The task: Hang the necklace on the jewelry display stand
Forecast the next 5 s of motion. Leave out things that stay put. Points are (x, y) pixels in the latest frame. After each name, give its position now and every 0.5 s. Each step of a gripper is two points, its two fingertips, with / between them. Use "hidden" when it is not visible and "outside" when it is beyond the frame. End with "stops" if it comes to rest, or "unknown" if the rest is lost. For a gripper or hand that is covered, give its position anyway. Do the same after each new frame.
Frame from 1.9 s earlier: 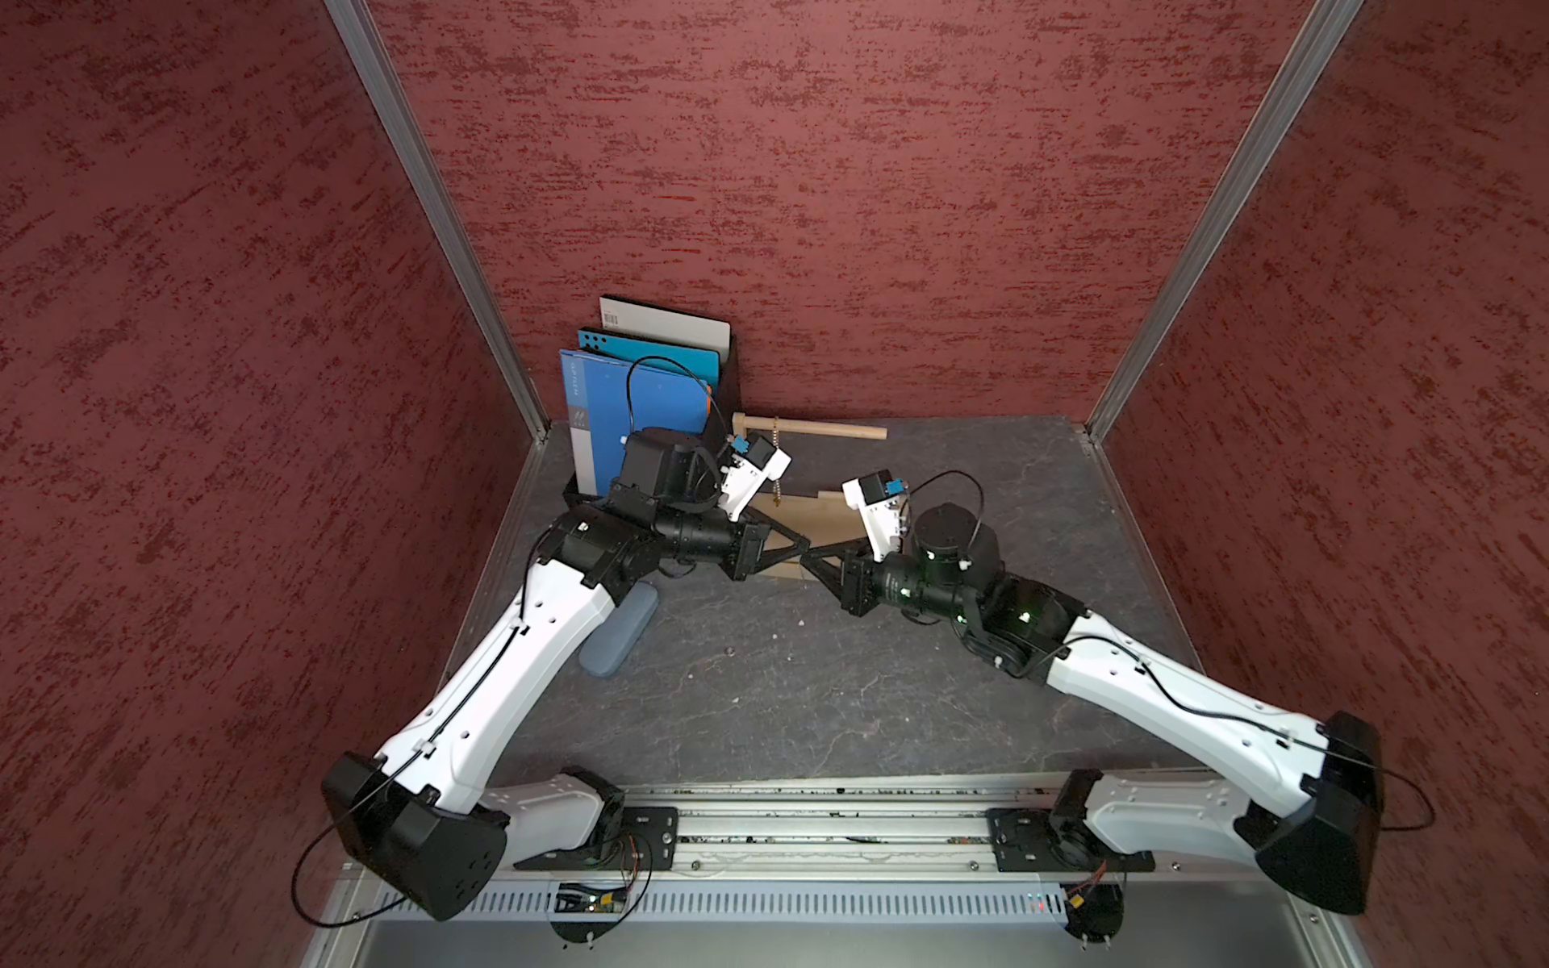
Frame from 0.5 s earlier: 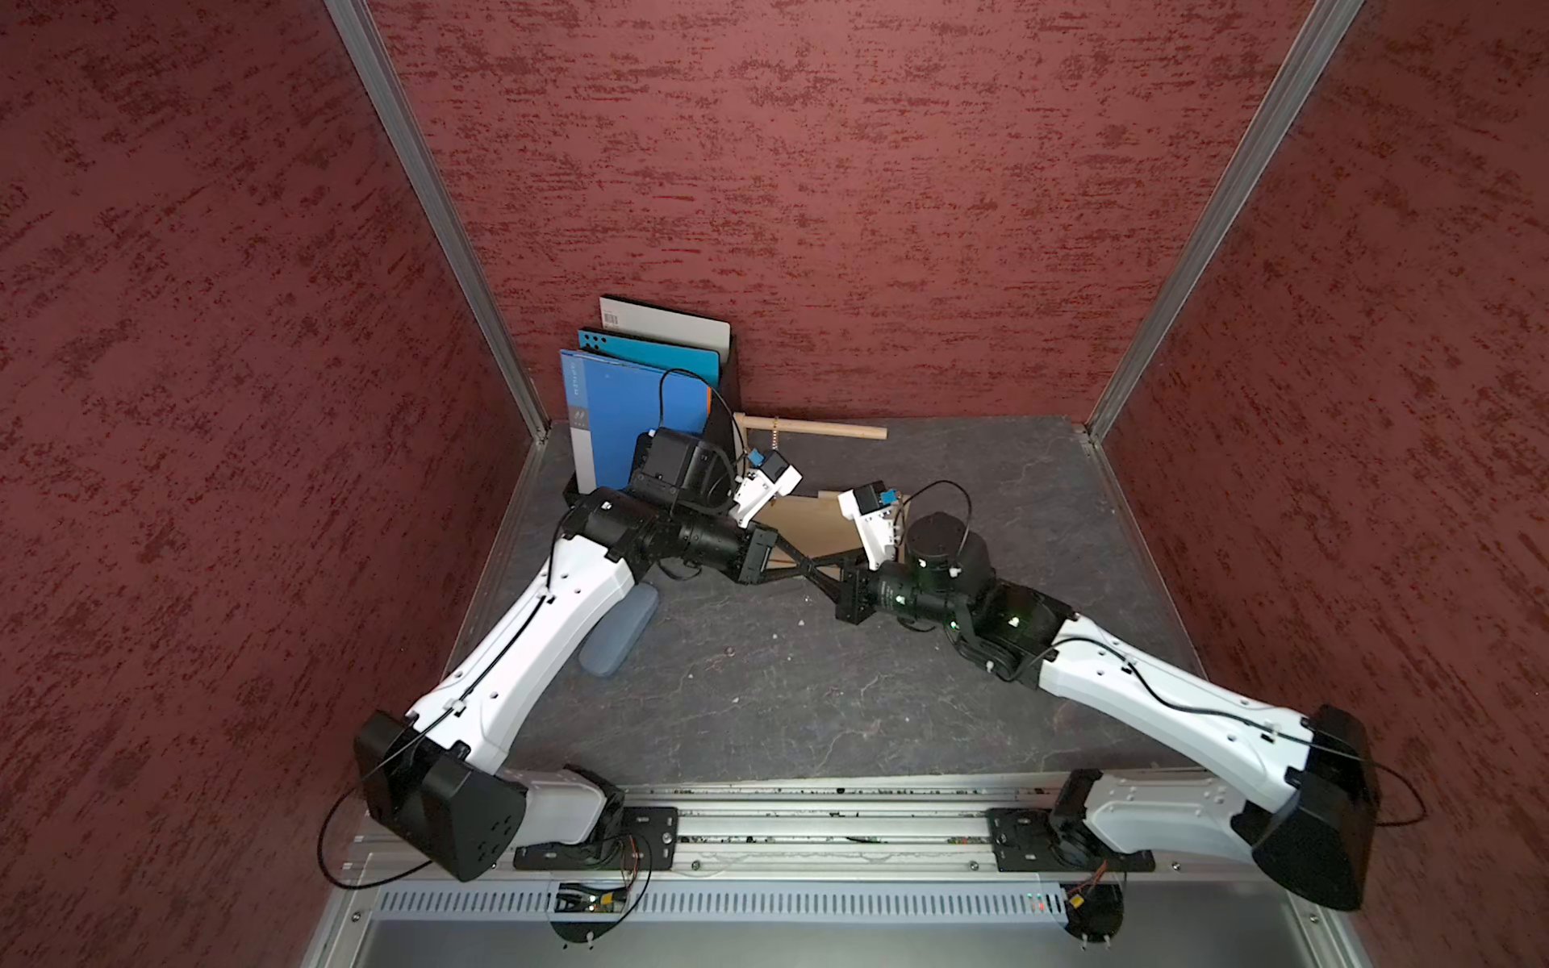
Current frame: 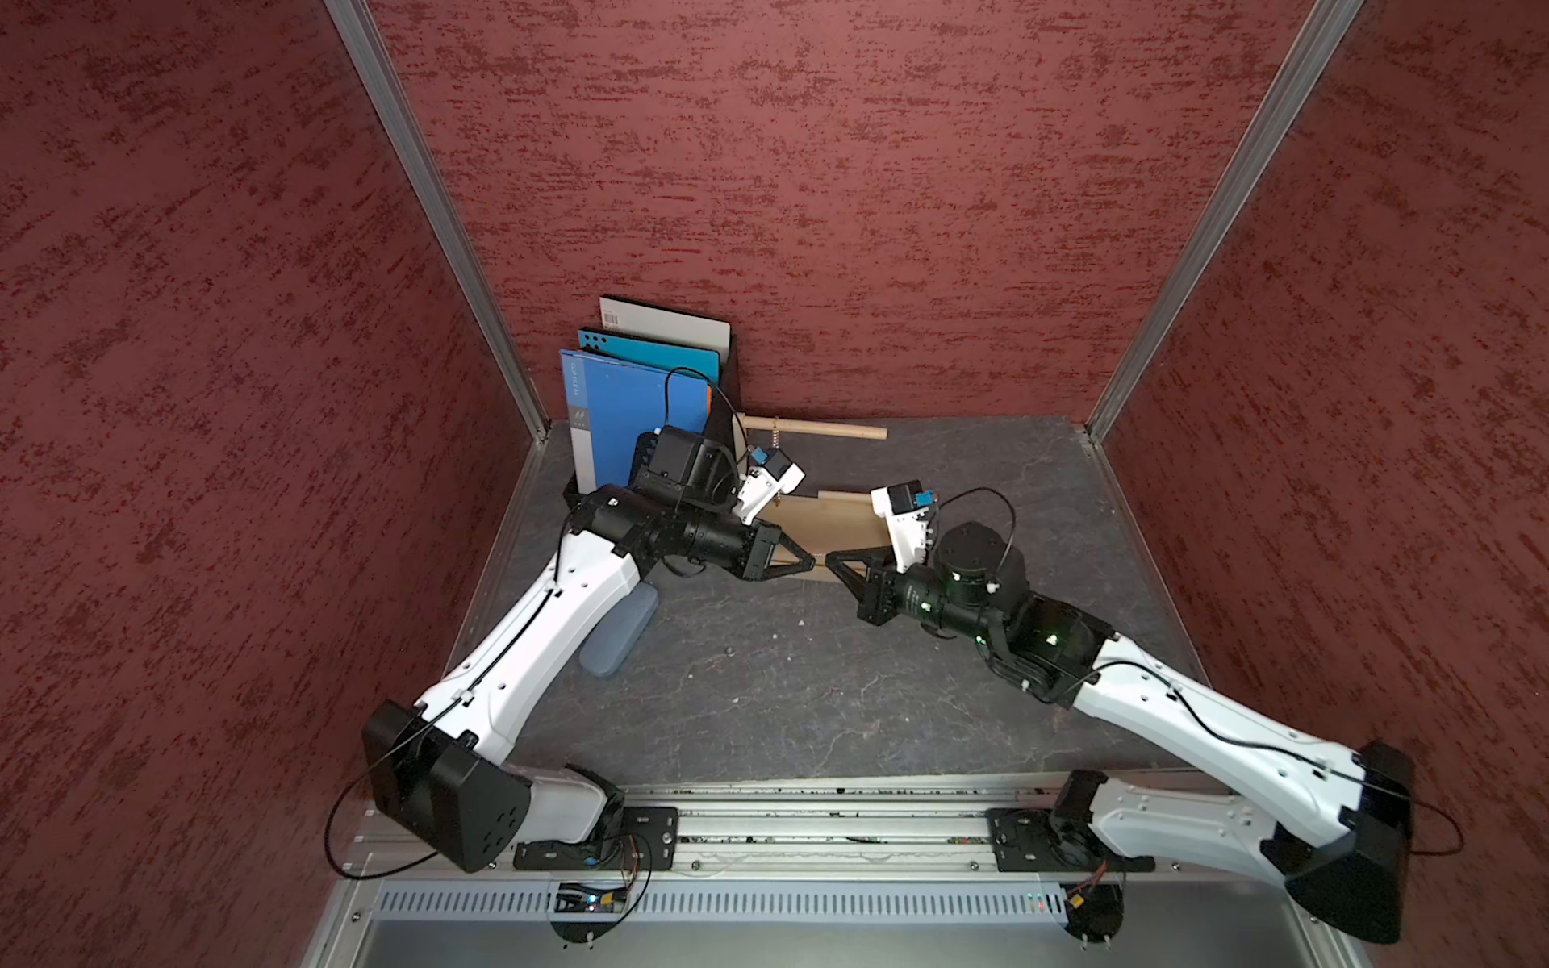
robot's right gripper: (829, 558)/(830, 558) (827, 566)/(846, 558) (819, 579)/(837, 571) (802, 580)/(819, 572) (795, 585)/(813, 578) (817, 591)/(831, 585) (798, 587)/(813, 582) stops

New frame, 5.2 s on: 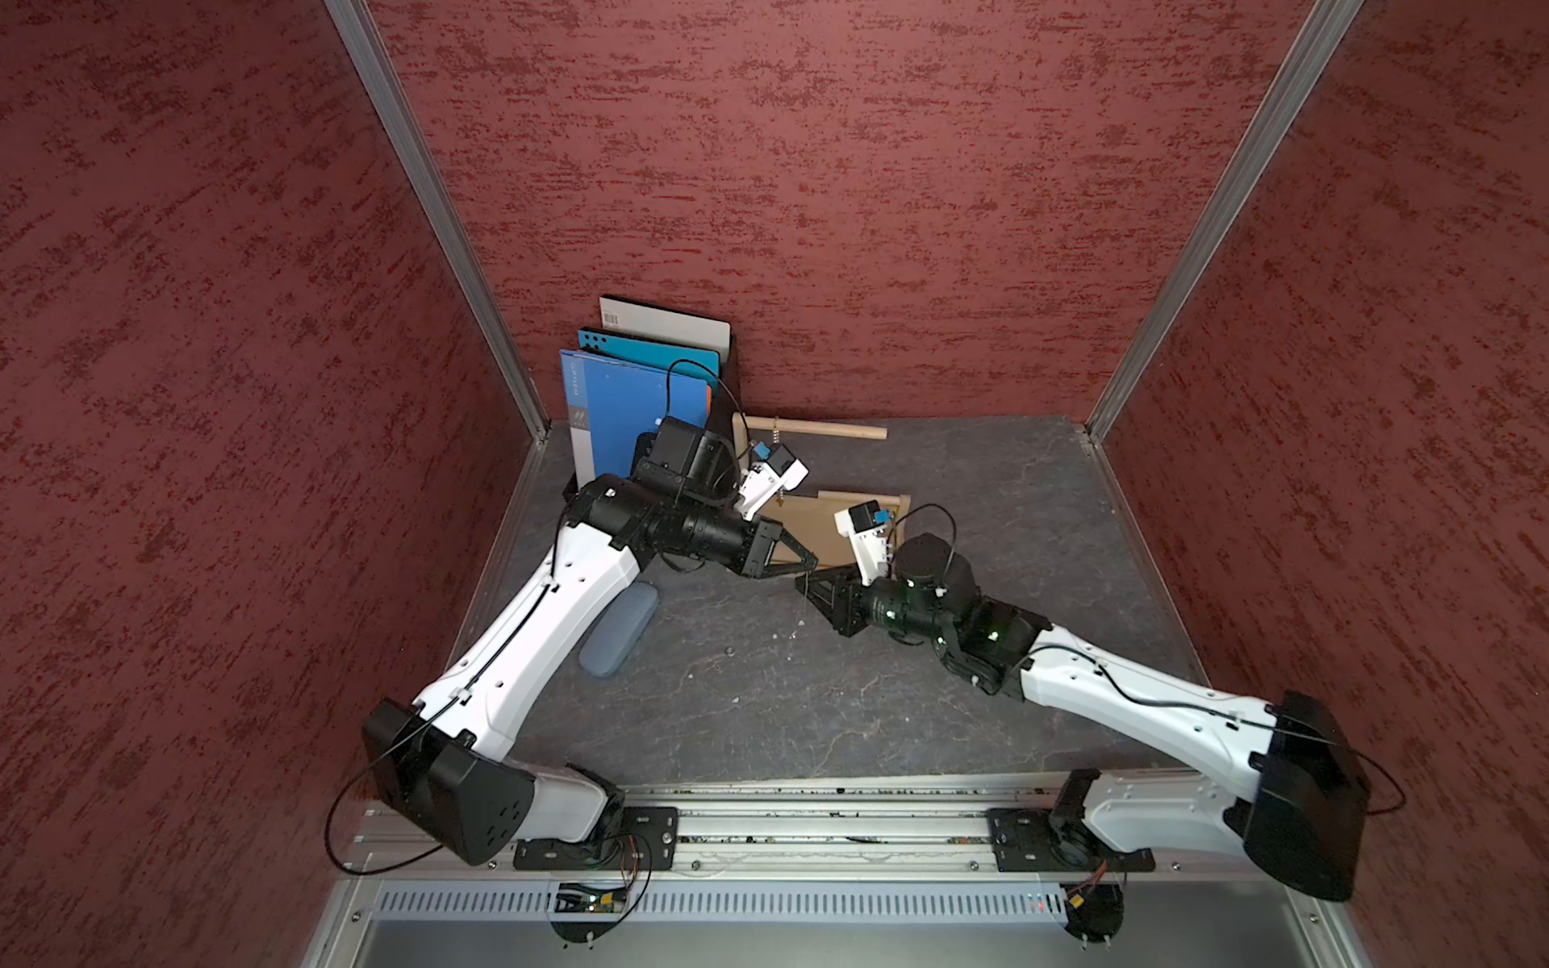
thin silver chain necklace: (811, 593) (817, 591) (838, 540) (864, 477) (890, 451) (864, 453) (828, 453) (799, 452) (800, 460) stops
robot's left gripper: (813, 564)/(813, 564) (812, 563)/(812, 563) (825, 542)/(825, 542) (860, 464)/(860, 464) (890, 426)/(890, 426) (879, 414)/(879, 414) (838, 430)/(839, 430) (800, 430)/(800, 430) (799, 442)/(799, 442) (808, 445)/(808, 445) (810, 461)/(810, 461)
robot's right gripper: (795, 584)/(803, 581) (814, 570)/(815, 569) (859, 508)/(860, 508) (889, 433)/(890, 433) (913, 393)/(914, 393) (889, 388)/(890, 388) (846, 394)/(846, 394) (812, 393)/(812, 393) (810, 404)/(811, 404) (814, 406)/(815, 405) (825, 399)/(837, 391)

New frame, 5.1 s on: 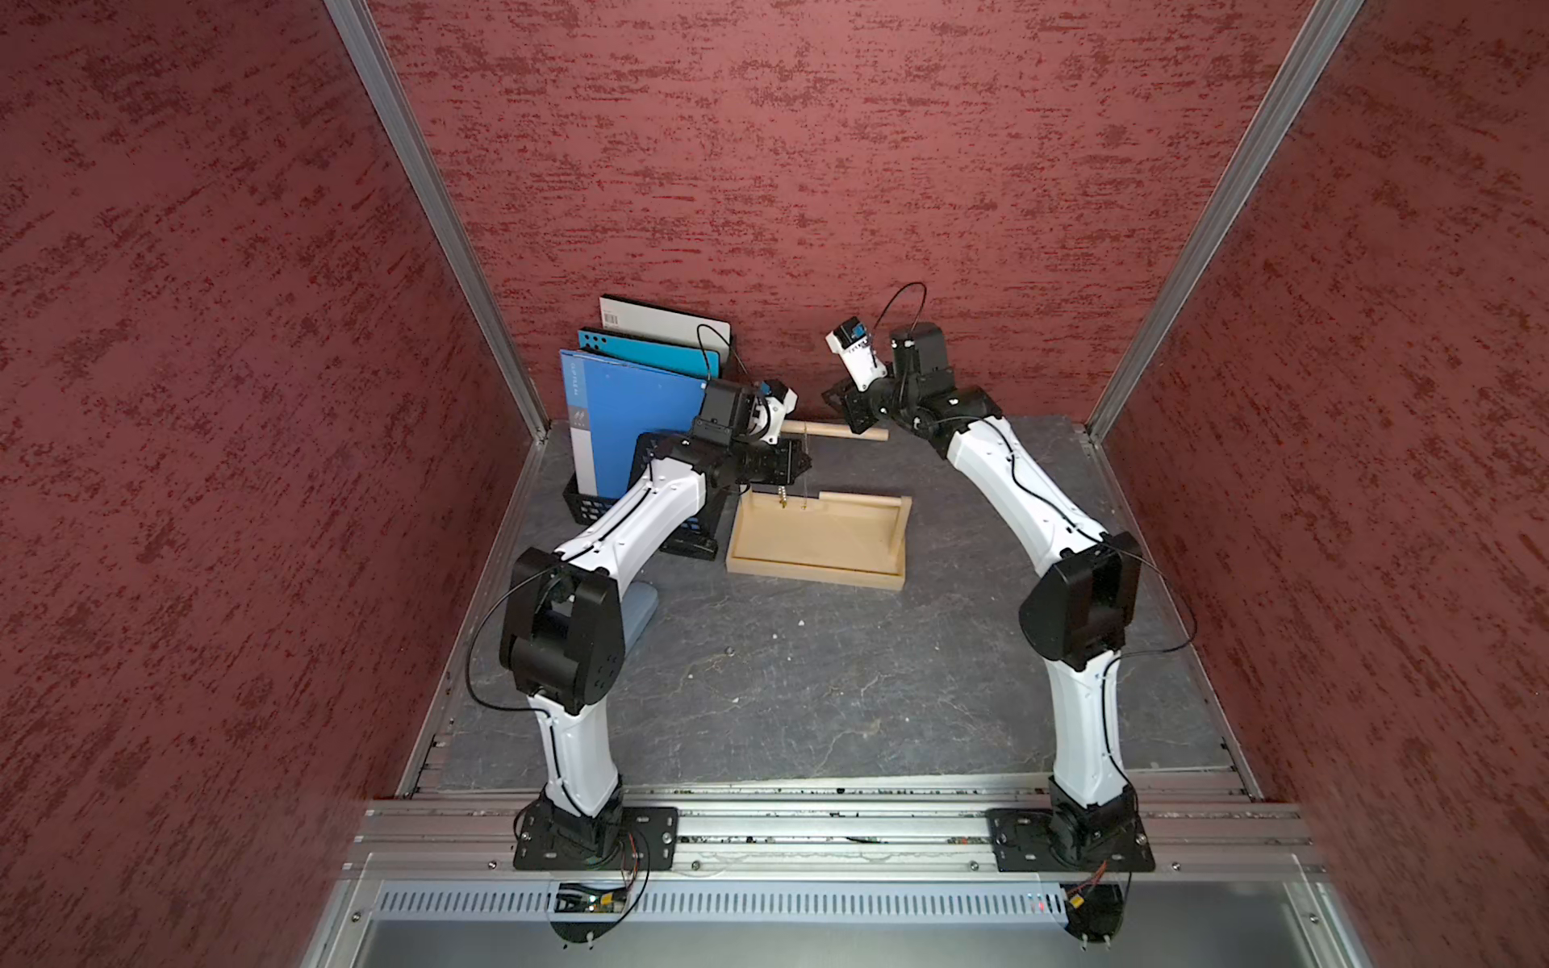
robot's left gripper: (809, 463)/(809, 463) (801, 451)/(814, 452) (792, 434)/(811, 436) (788, 423)/(812, 429) (795, 431)/(821, 438) (814, 428)/(841, 438) (804, 431)/(837, 442) (800, 423)/(834, 431) (798, 417)/(830, 417) (802, 428)/(833, 427) (789, 433)/(821, 432)
robot's right gripper: (827, 394)/(839, 385) (832, 394)/(845, 387) (843, 395)/(855, 390) (854, 398)/(867, 393) (852, 413)/(866, 408) (854, 424)/(868, 420) (858, 444)/(870, 443) (818, 481)/(827, 481) (790, 455)/(802, 455) (793, 437)/(794, 437) (800, 440)/(801, 440)

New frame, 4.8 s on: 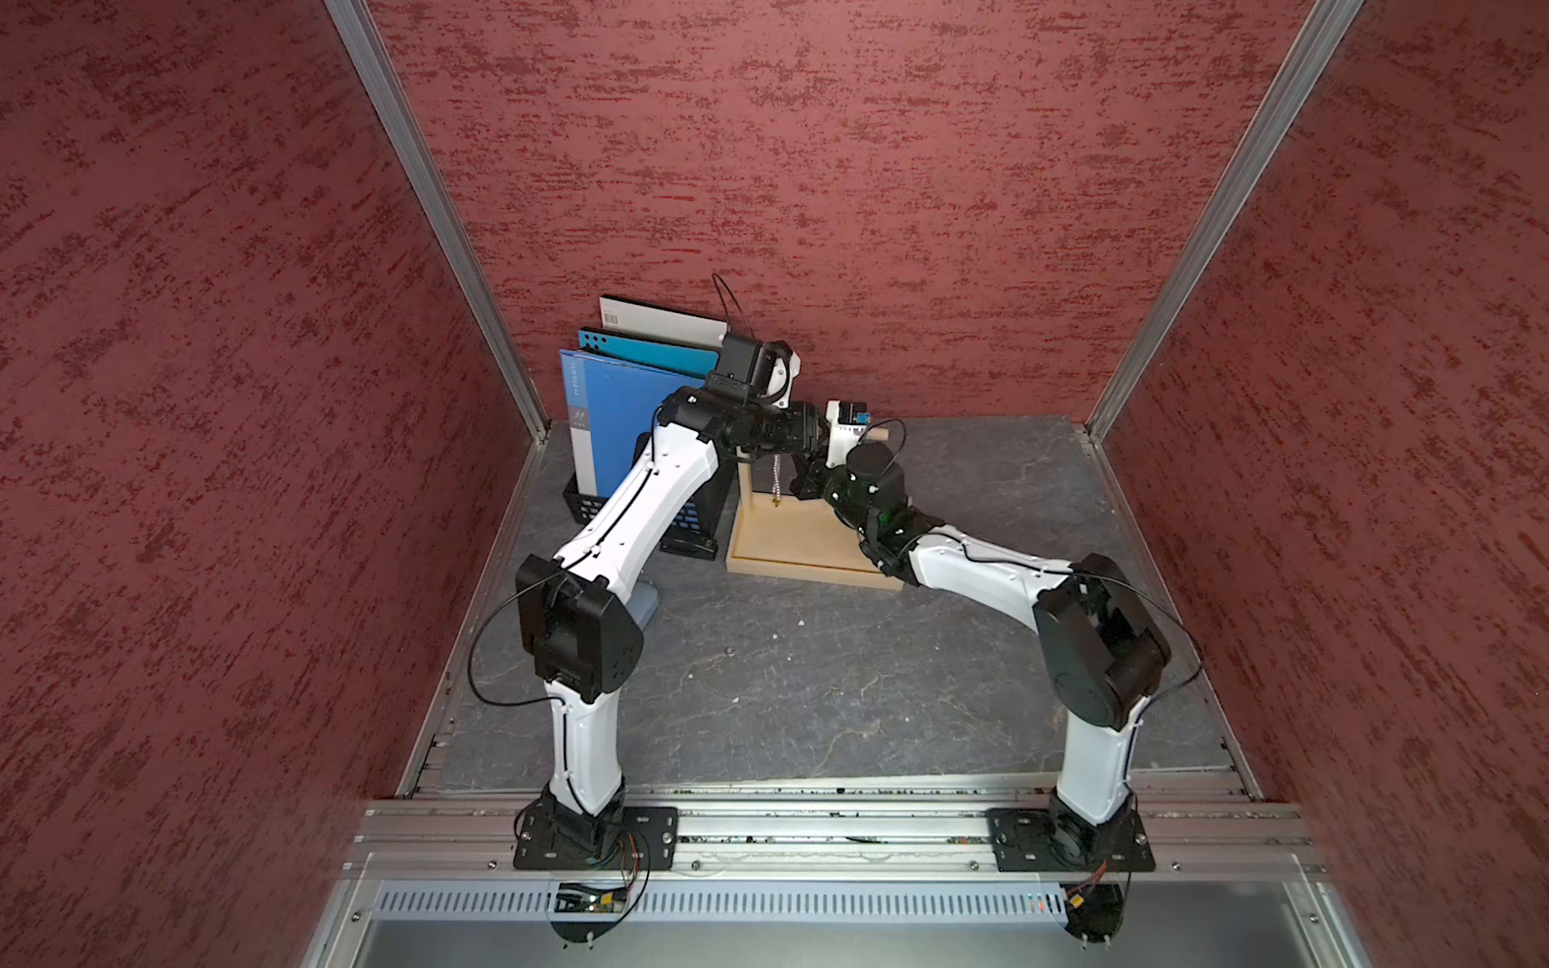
robot's left gripper: (794, 433)/(826, 432) (785, 432)/(818, 431) (792, 431)/(824, 430) (798, 431)/(829, 430) (794, 430)/(827, 429) (773, 437)/(806, 436) (723, 435)/(759, 435) (667, 606)/(700, 605) (681, 669)/(710, 662) (672, 668)/(703, 659) (637, 669)/(668, 651)
robot's right gripper: (797, 441)/(798, 441) (801, 440)/(802, 440) (792, 459)/(804, 458) (790, 443)/(791, 443) (801, 443)/(801, 443) (796, 448)/(813, 447) (834, 425)/(856, 426) (821, 546)/(842, 542) (768, 656)/(786, 645) (764, 711)/(777, 698) (747, 721)/(757, 706)

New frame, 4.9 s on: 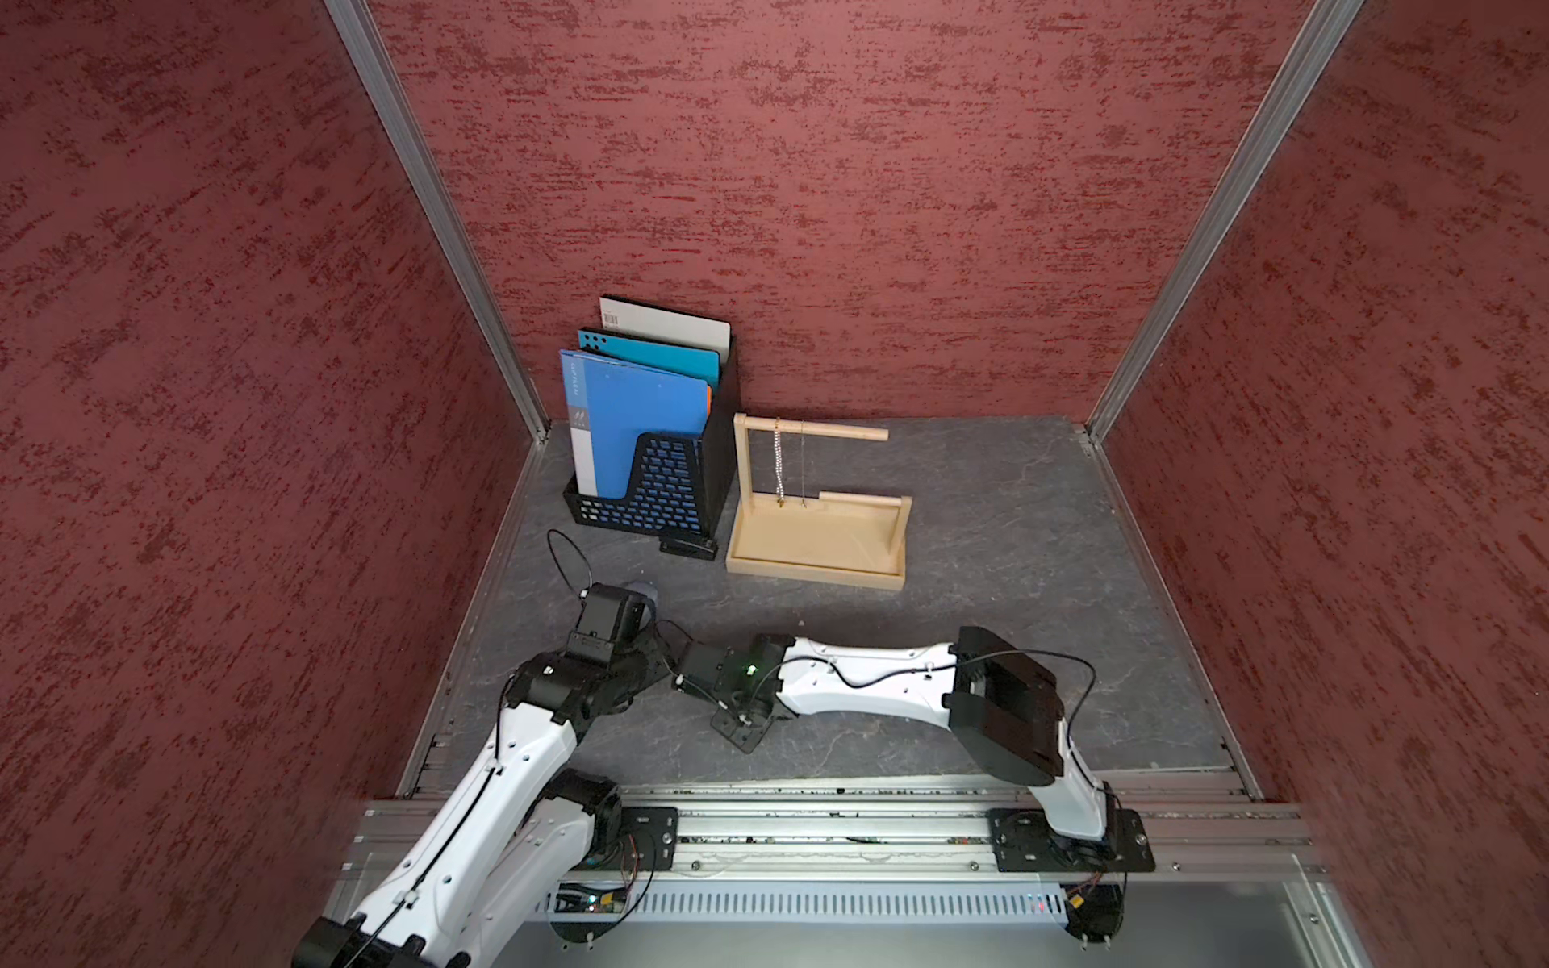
thin gold chain necklace: hidden hidden (728, 685) (740, 667) (751, 641) (766, 626) (782, 616) (782, 599) (771, 579) (769, 532) (780, 514)
robot's left gripper: (637, 668)/(668, 651) (636, 670)/(667, 652) (635, 666)/(666, 648) (674, 669)/(705, 662) (713, 618)/(741, 629) (741, 597)/(760, 608) (759, 585)/(778, 597) (776, 578)/(787, 584) (769, 550)/(770, 550) (758, 513)/(758, 514) (787, 487)/(788, 487)
robot's right gripper: (744, 721)/(753, 707) (756, 714)/(763, 704) (762, 706)/(763, 705) (762, 635)/(762, 634) (770, 596)/(770, 596) (765, 569)/(766, 568) (775, 547)/(776, 546) (783, 539)/(784, 538) (819, 535)/(820, 534) (861, 553)/(862, 553) (841, 559)/(867, 549)

